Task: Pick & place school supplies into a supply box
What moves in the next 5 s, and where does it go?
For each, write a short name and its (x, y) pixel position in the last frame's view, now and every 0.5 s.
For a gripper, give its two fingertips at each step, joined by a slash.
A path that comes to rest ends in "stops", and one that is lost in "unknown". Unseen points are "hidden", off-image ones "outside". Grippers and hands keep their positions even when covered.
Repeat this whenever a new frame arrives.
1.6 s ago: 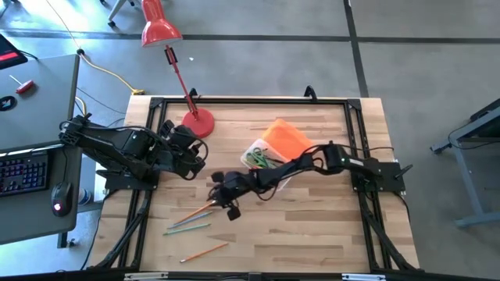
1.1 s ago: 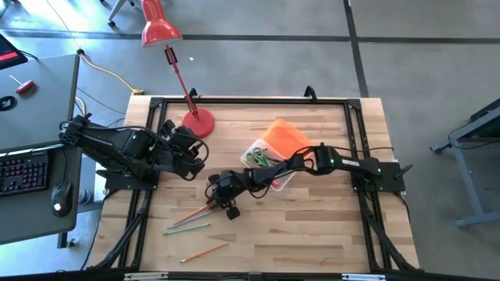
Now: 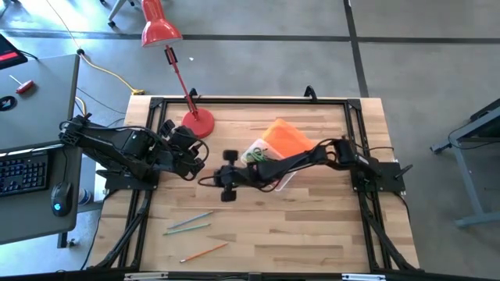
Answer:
robot's right gripper: (215, 174)/(215, 174) (246, 157)/(247, 157) (278, 163)/(278, 162) (287, 173)/(288, 172) (289, 164)/(290, 161) (290, 167)/(290, 162) (297, 177)/(299, 173) (294, 174)/(296, 169) (297, 170)/(300, 166) (298, 168)/(300, 164) (295, 167)/(295, 167)

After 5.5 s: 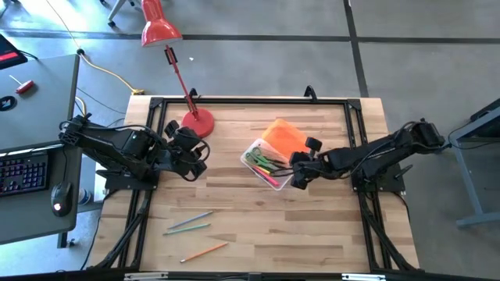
robot's left gripper: (202, 137)/(207, 145) (202, 137)/(207, 145) (202, 137)/(207, 145) (202, 137)/(207, 145) (202, 137)/(207, 145) (202, 136)/(207, 143) (202, 136)/(207, 144) (202, 135)/(207, 143) (201, 134)/(207, 142) (203, 141)/(208, 149) (209, 175)/(212, 182)
robot's right gripper: (293, 160)/(293, 160) (287, 167)/(287, 167) (283, 164)/(283, 164) (282, 163)/(283, 158) (270, 159)/(271, 154) (256, 159)/(257, 155) (254, 155)/(255, 152) (255, 156)/(255, 155) (257, 161)/(257, 161) (257, 161)/(258, 158) (259, 158)/(260, 153)

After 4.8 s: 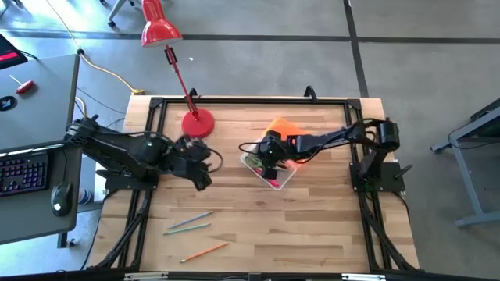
blue pencil: (191, 220) (191, 220) (191, 220) (191, 220) (191, 220) (191, 220) (191, 220) (194, 218) (221, 212) (248, 208) (263, 205)
robot's left gripper: (207, 157)/(211, 165) (206, 194)/(209, 202) (199, 214)/(203, 222) (197, 213)/(202, 220) (204, 208)/(208, 215) (188, 214)/(191, 221) (191, 217)/(193, 224) (198, 212)/(198, 213) (222, 208)/(222, 210) (264, 204)/(264, 205) (260, 205)/(261, 207)
robot's right gripper: (258, 159)/(258, 155) (263, 157)/(263, 152) (262, 156)/(263, 151) (261, 155)/(261, 150) (261, 156)/(262, 151) (262, 157)/(263, 152) (262, 157)/(263, 152) (263, 159)/(264, 154) (277, 167)/(277, 161) (292, 172)/(292, 166) (295, 174)/(295, 167)

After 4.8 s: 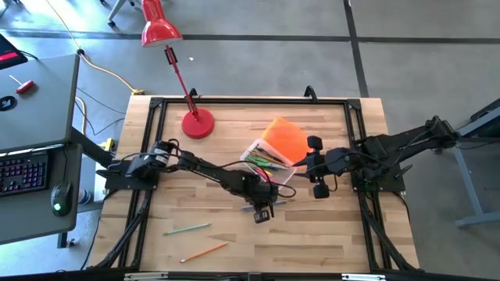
blue pencil: (263, 205) hidden hidden hidden (264, 206) (264, 206) (265, 206) (265, 205) (266, 193) (267, 179) hidden
robot's left gripper: (263, 203)/(263, 205) (260, 207)/(260, 209) (263, 205)/(263, 212) (263, 204)/(265, 210) (261, 203)/(263, 209) (267, 201)/(268, 207) (269, 198)/(270, 204) (270, 202)/(271, 206) (277, 201)/(277, 203) (276, 180)/(276, 182) (274, 162)/(274, 165)

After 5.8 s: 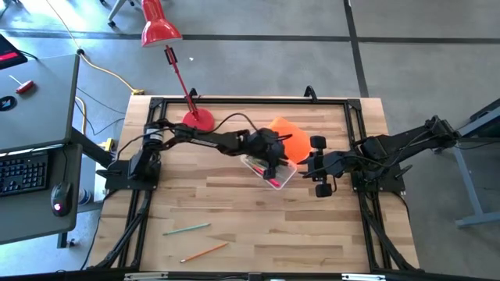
robot's left gripper: (288, 160)/(287, 165) (263, 179)/(262, 185) (229, 204)/(230, 210) (203, 200)/(206, 206) (205, 210)/(208, 214) (206, 223)/(207, 228) (207, 221)/(208, 226) stops
robot's right gripper: (299, 172)/(299, 166) (299, 172)/(299, 166) (299, 172)/(299, 166) (299, 172)/(299, 166) (287, 180)/(286, 173) (278, 189)/(277, 183) stops

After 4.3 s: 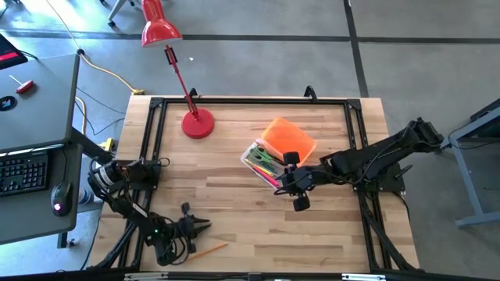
robot's left gripper: (208, 219)/(209, 225) (209, 219)/(209, 225) (209, 219)/(210, 224) (210, 216)/(211, 221) (210, 214)/(211, 219) (211, 214)/(213, 219) (213, 213)/(214, 215) (215, 212)/(216, 215) (217, 212)/(219, 218) (216, 221)/(217, 224) (217, 219)/(218, 223)

